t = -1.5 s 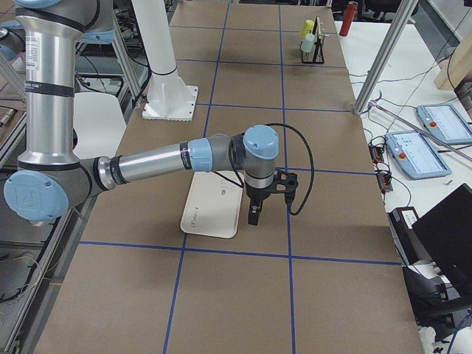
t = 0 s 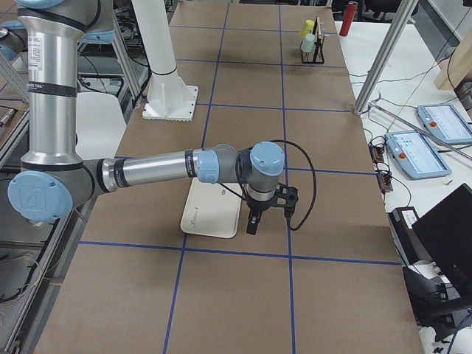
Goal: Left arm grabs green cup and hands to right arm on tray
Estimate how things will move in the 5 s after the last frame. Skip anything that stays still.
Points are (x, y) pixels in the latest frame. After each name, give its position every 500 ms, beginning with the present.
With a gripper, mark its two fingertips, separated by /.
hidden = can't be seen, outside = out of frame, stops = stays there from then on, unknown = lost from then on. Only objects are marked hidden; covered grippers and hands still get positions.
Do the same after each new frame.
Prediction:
robot's left gripper: outside/(263, 0) (269, 0)/(268, 4) (282, 4)/(282, 10) (292, 18)/(291, 26) (299, 30)/(298, 41) (305, 33)/(303, 44) (311, 29)/(309, 41) (312, 32)/(310, 43) (310, 33)/(308, 45) (308, 35)/(306, 47) (306, 40)/(305, 49)
robot's right gripper: (258, 208)/(252, 231) (261, 200)/(257, 224) (261, 195)/(261, 219) (260, 192)/(261, 215) (263, 188)/(265, 211) (266, 188)/(269, 210) stops

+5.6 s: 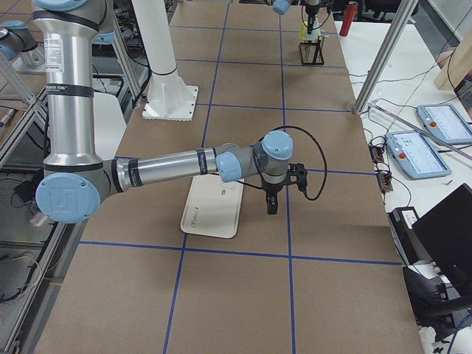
pale green cup: (310, 32) (300, 39) (289, 46) (281, 52) (278, 53) (269, 49) (260, 44) (255, 44) (251, 45) (247, 45) (246, 46)
robot's left gripper: (309, 28)/(308, 36) (303, 20)/(302, 28) (286, 35)/(287, 40) (276, 53)/(279, 53) (270, 53)/(276, 48) (264, 50)/(271, 42) (253, 44)/(261, 34) (251, 44)/(259, 33) (246, 45)/(254, 35) (241, 47)/(249, 36) (240, 48)/(249, 37)
robot's right gripper: (268, 190)/(271, 212) (275, 178)/(277, 199) (282, 155)/(284, 174) (282, 124)/(283, 142) (278, 96)/(275, 116) (269, 74)/(264, 95) (260, 60)/(254, 80) (251, 53)/(246, 70) (248, 49)/(243, 66) (247, 47)/(242, 63) (245, 49)/(242, 59)

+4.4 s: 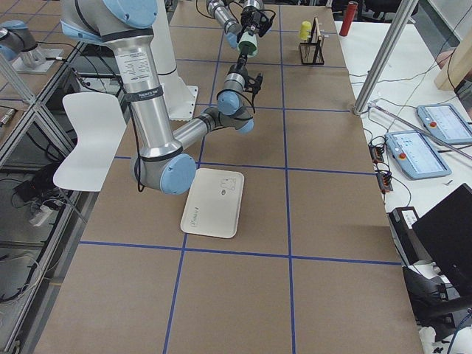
pale green cup: (248, 45) (246, 46) (245, 46) (245, 58) (247, 78) (250, 104) (254, 139) hidden hidden hidden (214, 197)
robot's left gripper: (241, 46)/(250, 36) (240, 48)/(249, 37) (240, 48)/(250, 36) (240, 45)/(251, 30) (250, 46)/(261, 32) (259, 48)/(270, 35) stops
robot's right gripper: (247, 47)/(242, 63) (245, 49)/(243, 59) (244, 53)/(243, 57) (243, 56)/(243, 57) (241, 79)/(241, 79) (250, 109)/(250, 110) (251, 147)/(251, 147) (238, 183)/(238, 184) (223, 190)/(223, 191) (213, 199)/(212, 200) (212, 201)/(211, 203)

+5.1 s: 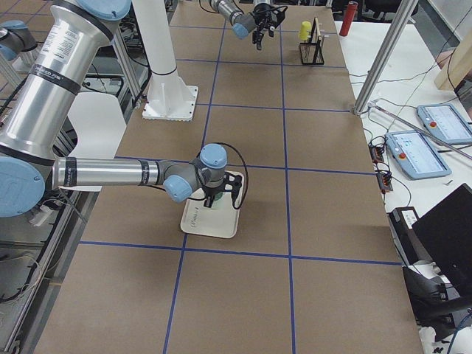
robot's left gripper: (260, 50)/(271, 37) (268, 46)/(278, 34) (282, 20)/(288, 12) outside outside outside outside outside outside stops
robot's right gripper: (212, 200)/(211, 203) (222, 185)/(217, 205) (239, 184)/(236, 207) (271, 181)/(270, 204) (278, 176)/(279, 199) (279, 176)/(280, 199) (278, 178)/(278, 201) (275, 181)/(275, 204) (269, 188)/(267, 212) (259, 195)/(259, 219) (257, 197)/(257, 220)

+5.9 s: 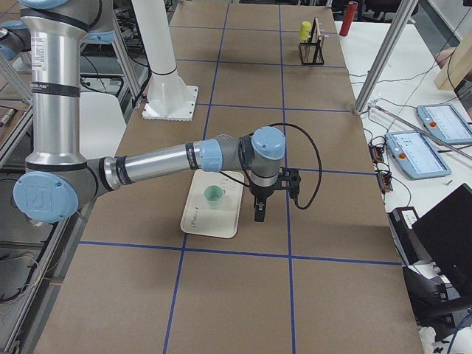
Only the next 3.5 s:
robot's right gripper: (259, 196)/(258, 219) (258, 195)/(258, 218) (256, 192)/(256, 214) (259, 187)/(261, 210) (261, 184)/(263, 206) stops

